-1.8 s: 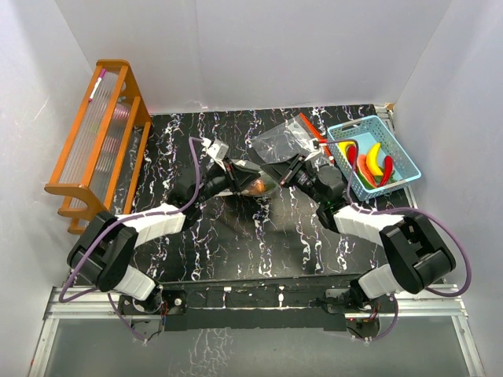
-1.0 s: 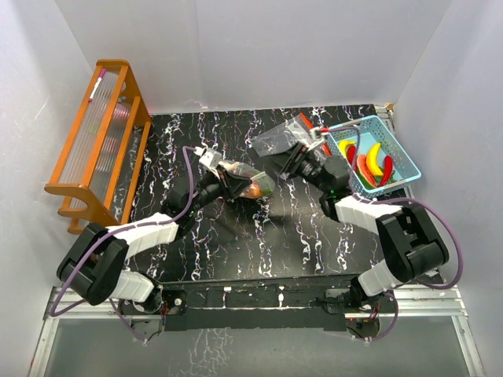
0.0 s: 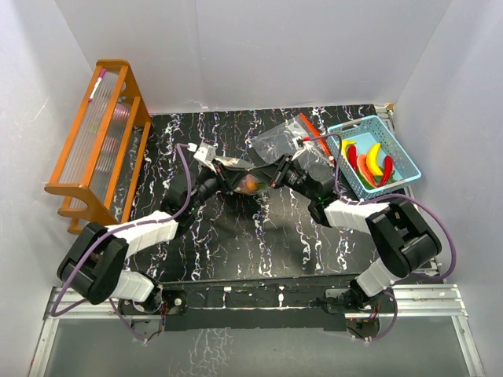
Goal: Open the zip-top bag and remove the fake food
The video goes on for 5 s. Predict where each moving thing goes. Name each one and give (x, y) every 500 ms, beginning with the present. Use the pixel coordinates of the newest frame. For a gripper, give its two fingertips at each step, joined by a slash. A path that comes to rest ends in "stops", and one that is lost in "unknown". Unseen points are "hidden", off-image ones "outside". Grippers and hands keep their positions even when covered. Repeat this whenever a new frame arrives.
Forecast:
clear zip bag with white dots: (244, 177) (257, 176) (270, 175) (256, 177) (232, 188) (228, 191) (229, 197) (230, 201) (234, 200) (239, 203) (244, 205)
orange and maroon fake food slice: (246, 185) (259, 180) (272, 175) (258, 177) (233, 186) (227, 191) (230, 198) (231, 203) (233, 205) (237, 207) (242, 207)
purple fake eggplant: hidden hidden hidden hidden hidden hidden hidden (237, 207) (241, 207) (243, 209) (248, 210)
white fake garlic: hidden hidden hidden hidden hidden hidden hidden (211, 212) (218, 213) (228, 212) (236, 213)
green fake leafy vegetable: hidden hidden (287, 167) hidden hidden hidden (229, 187) (233, 186) (235, 185) (236, 187) (239, 189)
robot's left gripper: (246, 170)/(248, 171) (243, 173)/(245, 174) (235, 182)/(237, 183) (217, 174)/(219, 175) (222, 190)/(224, 191) (236, 198)/(238, 199) (240, 201)/(242, 202) (224, 182)/(234, 186) (225, 185)/(227, 185) (233, 194)/(234, 195) (236, 197)/(237, 197)
robot's right gripper: (251, 169)/(251, 169) (274, 154)/(274, 154) (299, 139)/(299, 140) (243, 116)/(243, 116) (242, 155)/(254, 155) (255, 153)/(257, 153) (237, 183)/(239, 183) (246, 180)/(247, 180) (253, 184)/(259, 184) (248, 187)/(263, 188) (250, 191)/(256, 193)

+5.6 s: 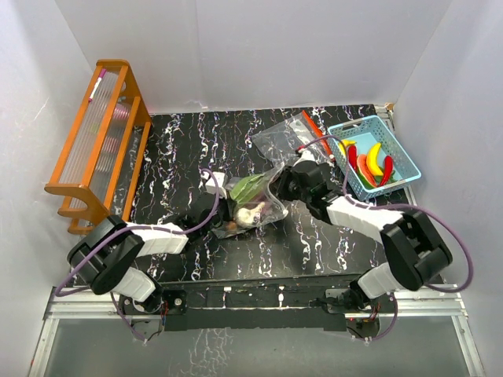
orange and maroon fake food slice: (254, 205) (290, 184) (328, 164) (361, 150) (367, 152) (374, 152) stops
purple fake eggplant: (259, 207) (269, 203) (274, 198) (278, 193) (276, 192) (276, 192) (274, 194) (273, 194) (274, 190) (307, 180) (346, 170)
white fake garlic: (246, 215) (251, 212) (254, 211) (255, 210) (255, 210) (255, 210) (255, 210) (257, 211) stops
robot's right gripper: (269, 188)/(271, 188) (299, 170)/(301, 170) (353, 132)/(355, 133) (381, 140)/(393, 150) (364, 145)/(373, 151) (289, 174)/(305, 175) (271, 185)/(285, 185) (270, 192)/(288, 193) (273, 179)/(278, 180) (335, 134)/(340, 137) (374, 136)/(386, 148)

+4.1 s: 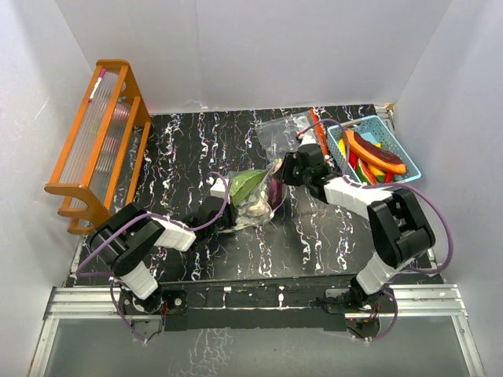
purple fake eggplant: (274, 188) (314, 178) (354, 168) (370, 164) stops
white fake garlic: (259, 208) (259, 208) (259, 209) (258, 209) (258, 210) (255, 212) (254, 214) (257, 213) (261, 212) (264, 208) (265, 199)
robot's right gripper: (277, 175)/(281, 176) (352, 129)/(357, 132) (372, 133)/(387, 149) (314, 149)/(320, 151) (268, 198)/(269, 198) (256, 202)/(259, 201) (251, 201)/(256, 200) (248, 207)/(263, 205) (249, 215)/(269, 208) (251, 222)/(269, 212) (262, 210)/(264, 209)

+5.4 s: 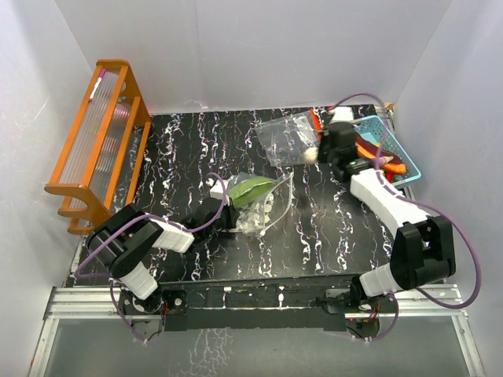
clear zip bag with white dots: (258, 204) (258, 205) (257, 205) (254, 207) (251, 208) (255, 210) (261, 213) (264, 212) (261, 213) (263, 215) (268, 218)
white fake garlic: (311, 155) hidden hidden hidden (353, 159) stops
green fake leafy vegetable: (250, 192) (250, 192) (250, 193) (248, 195) (246, 198) (248, 202) (251, 207) (251, 207) (251, 207) (254, 210) (259, 214)
robot's left gripper: (238, 212)/(239, 212) (239, 213)/(240, 213) (242, 205)/(243, 206) (233, 192)/(235, 192) (232, 191)/(233, 191) (238, 200)/(239, 200) (238, 204)/(239, 204) (238, 205)/(239, 205) (238, 204)/(239, 204) (245, 208)/(246, 208) (250, 212)/(251, 212)
robot's right gripper: (317, 149)/(320, 150) (353, 147)/(375, 154) (309, 159)/(313, 159) (282, 200)/(284, 199) (280, 194)/(282, 194) (282, 200)/(284, 200) (291, 192)/(294, 192) (299, 200)/(301, 200) (291, 206)/(294, 206) (280, 200)/(290, 202) (279, 200)/(290, 203)

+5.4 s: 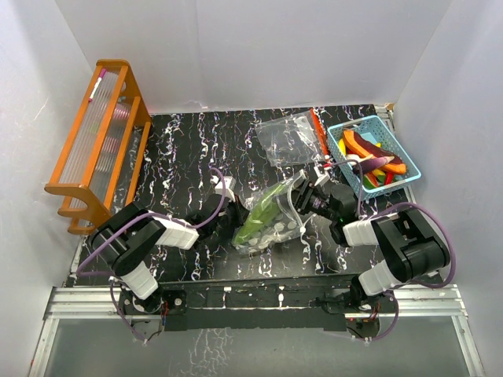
clear zip bag with white dots: (270, 214) (274, 218) (278, 221) (279, 220) (281, 217) (284, 214) stops
light blue basket: (373, 156) (373, 156) (373, 156) (373, 156) (373, 156) (373, 156) (373, 156) (373, 156) (371, 156) (361, 154) (357, 152)
orange and maroon fake food slice: (374, 152) (374, 152) (374, 152) (374, 152) (374, 152) (374, 152) (374, 152) (374, 152) (371, 152) (362, 148) (358, 147)
purple fake eggplant: (373, 164) (373, 164) (373, 164) (373, 164) (373, 164) (372, 164) (370, 165) (369, 165) (365, 165) (359, 167) hidden
white fake garlic: (353, 159) (353, 159) (353, 159) (353, 159) (353, 159) (353, 159) (353, 159) (353, 159) (350, 158) (338, 153) (332, 151)
green fake leafy vegetable: (263, 212) (265, 214) (268, 216) (267, 218) (268, 215) (282, 204) (315, 181) (348, 159) (367, 144) (355, 147) (348, 151)
robot's right gripper: (273, 198)/(278, 200) (277, 199)/(281, 200) (286, 211)/(289, 212) (282, 214)/(290, 216) (272, 206)/(281, 209) (285, 193)/(287, 193) (325, 168)/(327, 168) (376, 122)/(378, 123) (380, 140)/(384, 144) (365, 157)/(371, 164) (351, 152)/(366, 166)

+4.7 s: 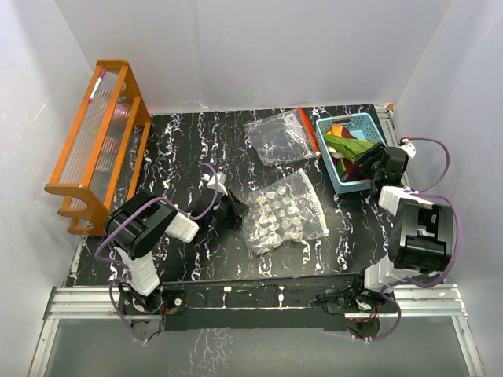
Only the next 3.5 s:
clear zip bag with white dots: (284, 213) (281, 212) (283, 213) (281, 212) (267, 205) (260, 201) stops
green fake leafy vegetable: (351, 148) (345, 153) (345, 152) (345, 151) (344, 150) (343, 149) stops
robot's left gripper: (247, 207)/(248, 207) (243, 208)/(244, 208) (238, 185)/(259, 184) (261, 216)/(282, 220) (239, 197)/(260, 195) (233, 180)/(255, 178) (226, 179)/(249, 176) (224, 179)/(247, 176)
robot's right gripper: (358, 155)/(367, 165) (350, 154)/(366, 167) (328, 179)/(343, 189) (317, 181)/(333, 189) (313, 183)/(330, 189) (311, 178)/(332, 184) (303, 183)/(323, 187) (303, 183)/(323, 187)

